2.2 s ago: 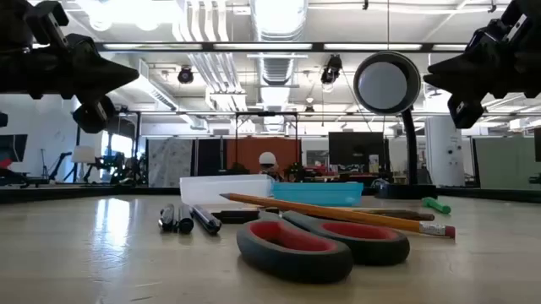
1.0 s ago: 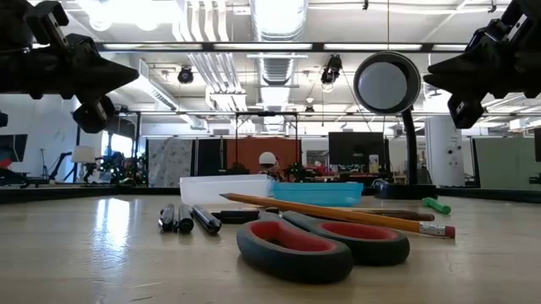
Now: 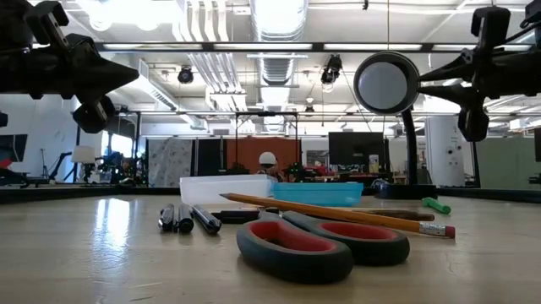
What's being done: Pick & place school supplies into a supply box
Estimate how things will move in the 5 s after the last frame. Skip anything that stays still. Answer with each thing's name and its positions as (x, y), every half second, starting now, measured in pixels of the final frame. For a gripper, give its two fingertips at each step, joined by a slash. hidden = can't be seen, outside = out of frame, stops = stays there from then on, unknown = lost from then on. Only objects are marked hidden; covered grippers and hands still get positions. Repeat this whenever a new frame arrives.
green marker: (436, 205) (436, 205) (436, 205) (436, 205) (429, 198) (392, 162) (355, 126) (248, 142) hidden hidden hidden
robot's left gripper: (136, 84)/(136, 84) (141, 66)/(141, 66) (146, 86)/(146, 86) (146, 93)/(146, 93) stops
robot's right gripper: (414, 85)/(414, 91) (408, 80)/(408, 86) (425, 138)/(435, 145) (428, 178)/(462, 182) (429, 212)/(467, 213) (436, 215)/(441, 215) (341, 132)/(342, 132) (243, 150)/(245, 151) (234, 141)/(250, 149) (271, 99)/(290, 106) (318, 104)/(332, 109)

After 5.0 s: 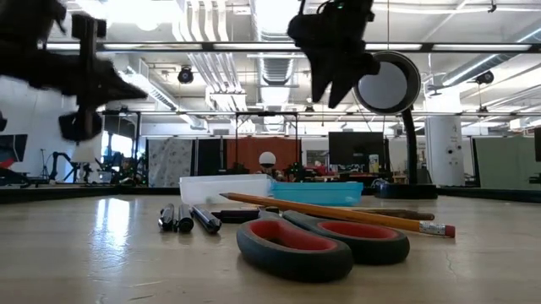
black pen: (167, 217) (167, 217) (167, 217) (167, 217) (160, 216) (150, 215) (140, 183) (129, 150) (147, 126) (205, 115) (212, 135)
black pen: (184, 218) (184, 218) (184, 218) (184, 218) (180, 218) (172, 217) (178, 216) (184, 214) stops
black pen: (205, 219) (205, 219) (205, 219) (205, 219) (205, 219) (205, 219) (210, 218) (215, 217) stops
robot's left gripper: (146, 95)/(146, 95) (156, 85)/(156, 85) (177, 130)/(169, 131) (181, 181)/(158, 188) (179, 208)/(157, 214) (161, 210)/(139, 215) (152, 223)/(135, 227) (141, 203)/(139, 203) (197, 111)/(197, 111) (217, 114)/(218, 114) (222, 129)/(223, 128)
robot's right gripper: (318, 104)/(332, 109) (379, 102)/(386, 108) (424, 110)/(427, 115) (451, 122)/(449, 125) (448, 128)/(447, 128) (451, 136)/(450, 136) (448, 135)/(447, 135) (447, 133)/(446, 134) (415, 104)/(433, 111) (419, 105)/(436, 112) (415, 120)/(434, 125)

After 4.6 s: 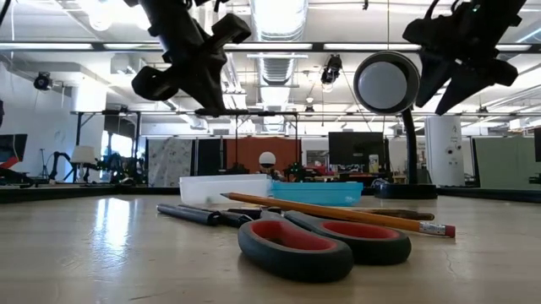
black pen: (216, 112) (210, 140) (205, 163) hidden hidden hidden hidden hidden hidden hidden hidden
robot's left gripper: (220, 112)/(221, 112) (215, 140)/(216, 140) (208, 166)/(210, 166) (204, 171)/(211, 169) (260, 94)/(261, 85) (209, 88)/(209, 78) (118, 65)/(111, 53) (78, 61)/(68, 47) stops
robot's right gripper: (419, 109)/(436, 115) (415, 121)/(434, 126) (414, 121)/(433, 126) (413, 121)/(433, 126) (418, 124)/(432, 126) (388, 104)/(405, 121) (339, 92)/(371, 117) (300, 97)/(380, 136) (285, 190)/(359, 197) (292, 235)/(340, 237) (331, 266)/(359, 264)

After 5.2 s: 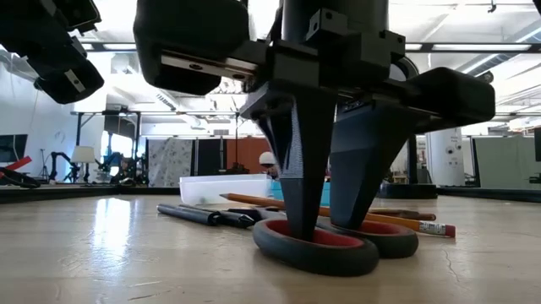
red and grey scissors: (325, 239) (255, 10) (216, 87) (239, 138) (238, 164) (244, 183) (254, 186) hidden hidden hidden hidden
orange pencil: (340, 215) (328, 217) stops
white plastic box: (226, 189) (226, 189) (226, 189) (226, 189) (228, 189) (237, 189) (247, 189) stops
blue plastic lid: (317, 193) (317, 193) (317, 193) (318, 193) (321, 193) (332, 193) (342, 193) stops
robot's left gripper: (80, 58)/(69, 44) (81, 58)/(70, 44) (80, 44)/(70, 29) (85, 31)/(77, 15) (105, 42)/(100, 28) (105, 42)/(100, 28) (107, 44)/(102, 30) (107, 45)/(102, 32) (107, 45)/(102, 32) (111, 47)/(106, 34) (126, 54)/(124, 43)
robot's right gripper: (339, 263)/(357, 262) outside (207, 92)/(216, 95) (236, 143)/(242, 144) (234, 175)/(241, 177) (240, 184)/(246, 185) (242, 186)/(256, 189) (262, 108)/(276, 112) (370, 165)/(371, 164) (363, 172)/(361, 172) (350, 202)/(348, 201)

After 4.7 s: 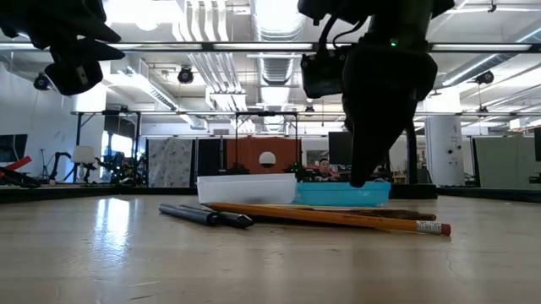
yellow pen: (316, 209) (316, 209) (316, 209) (304, 186) (265, 108) hidden hidden hidden hidden hidden hidden
robot's left gripper: (120, 52)/(117, 40) (128, 56)/(126, 45) (125, 63)/(124, 53) (125, 64)/(123, 54) (125, 64)/(123, 54) (125, 64)/(123, 54) (125, 71)/(124, 61) (126, 77)/(125, 67) (126, 77)/(125, 67) (126, 80)/(125, 71) (126, 83)/(126, 73)
robot's right gripper: (357, 188)/(357, 188) (348, 215)/(346, 213) (344, 224)/(343, 222) (339, 199)/(339, 199) (241, 122)/(241, 122) (246, 174)/(256, 179) (292, 130)/(303, 138) (404, 174)/(404, 175) (406, 198)/(401, 199) (400, 233)/(391, 227) (403, 241)/(399, 237)

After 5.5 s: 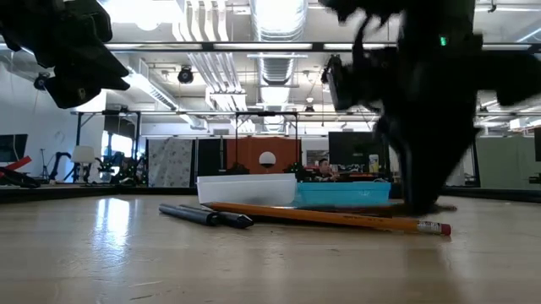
light purple pen: (324, 210) (324, 210) (324, 210) (324, 210) (324, 210) (322, 209) (295, 174) (250, 144) (235, 174) stops
robot's left gripper: (126, 83)/(126, 73) (127, 83)/(126, 74) (127, 83)/(126, 74) (126, 84)/(125, 75) (126, 86)/(125, 77) (125, 87)/(124, 78) (125, 87)/(125, 78) (126, 88)/(125, 79) (126, 88)/(125, 78) (127, 93)/(126, 84) (127, 99)/(127, 91)
robot's right gripper: (414, 210)/(412, 209) (255, 131)/(256, 133) (243, 157)/(258, 166) (318, 129)/(318, 141) (311, 211)/(316, 207) (324, 248)/(326, 244) (296, 173)/(297, 174) (244, 150)/(248, 152) (258, 111)/(270, 120) (240, 118)/(252, 126) (219, 157)/(226, 161)

